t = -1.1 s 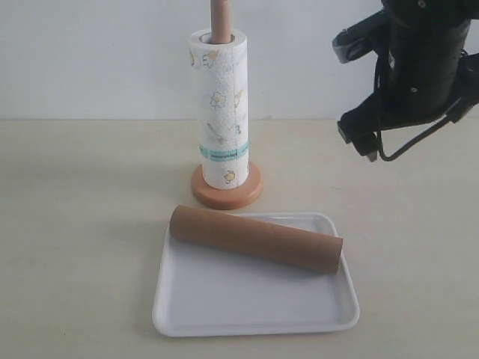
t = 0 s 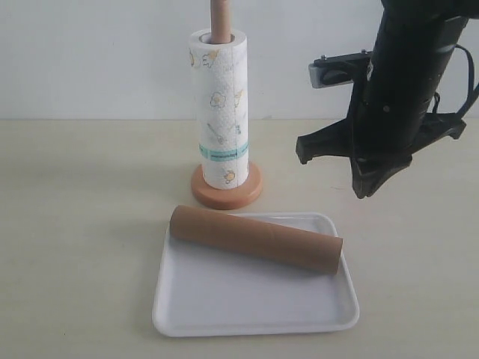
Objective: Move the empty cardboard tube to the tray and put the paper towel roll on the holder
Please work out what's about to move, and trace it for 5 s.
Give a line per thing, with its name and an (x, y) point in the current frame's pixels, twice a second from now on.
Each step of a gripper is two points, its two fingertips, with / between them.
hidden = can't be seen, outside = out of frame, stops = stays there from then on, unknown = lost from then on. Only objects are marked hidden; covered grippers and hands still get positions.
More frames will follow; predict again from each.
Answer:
robot's right gripper: (358, 191)/(360, 190) (337, 167)/(339, 166) (361, 187)/(363, 187) outside outside outside outside stops

